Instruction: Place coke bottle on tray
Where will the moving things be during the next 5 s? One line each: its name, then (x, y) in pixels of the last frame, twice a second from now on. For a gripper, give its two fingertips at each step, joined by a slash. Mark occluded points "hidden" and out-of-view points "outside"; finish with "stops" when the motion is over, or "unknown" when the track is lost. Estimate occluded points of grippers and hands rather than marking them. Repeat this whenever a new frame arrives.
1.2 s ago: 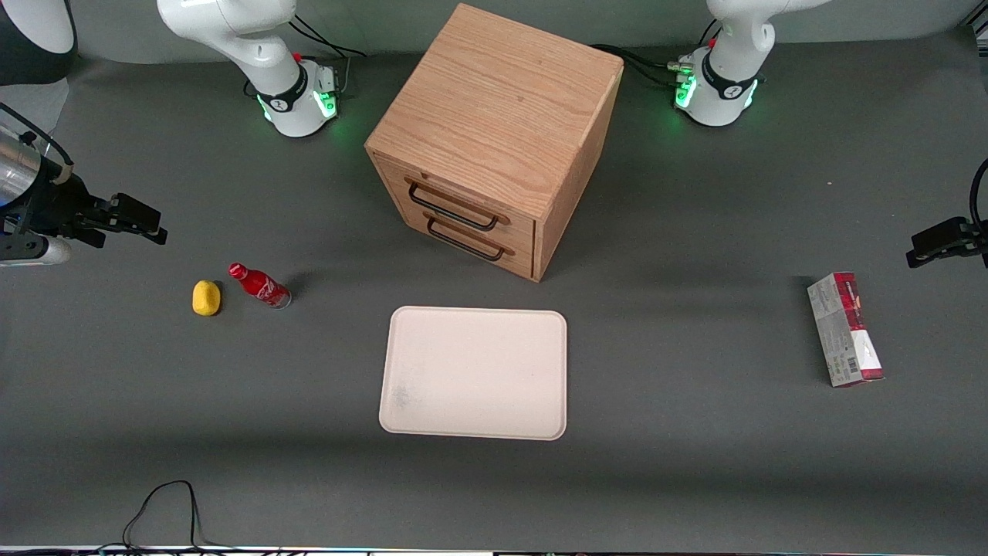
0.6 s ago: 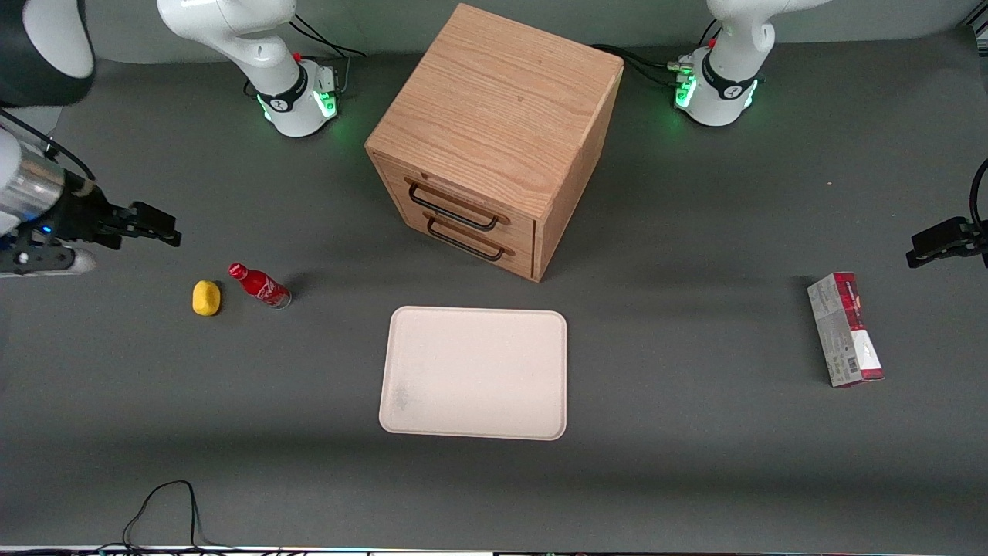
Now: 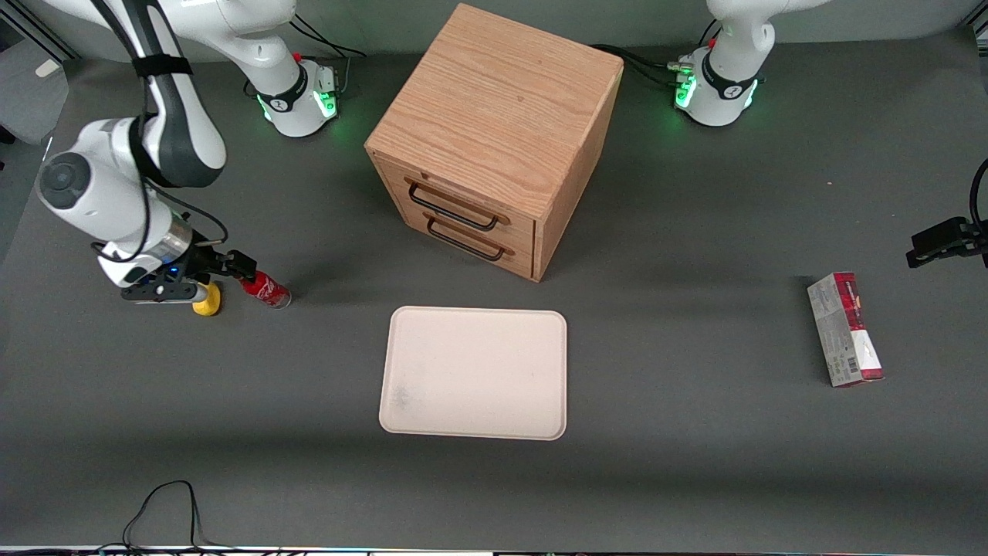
red coke bottle: (262, 287) (262, 287) (262, 287) (240, 283) (203, 277) (231, 293) (323, 348) (390, 393) (404, 398) stops
gripper: (209, 280)/(252, 279) (226, 276)/(267, 274) (238, 277)/(258, 276) (228, 282)/(244, 281) (167, 269)/(186, 268) (185, 271)/(207, 269) (305, 344)/(325, 344) (371, 382)/(389, 382) (385, 391)/(405, 391) (353, 395)/(403, 392) (239, 339)/(294, 332)

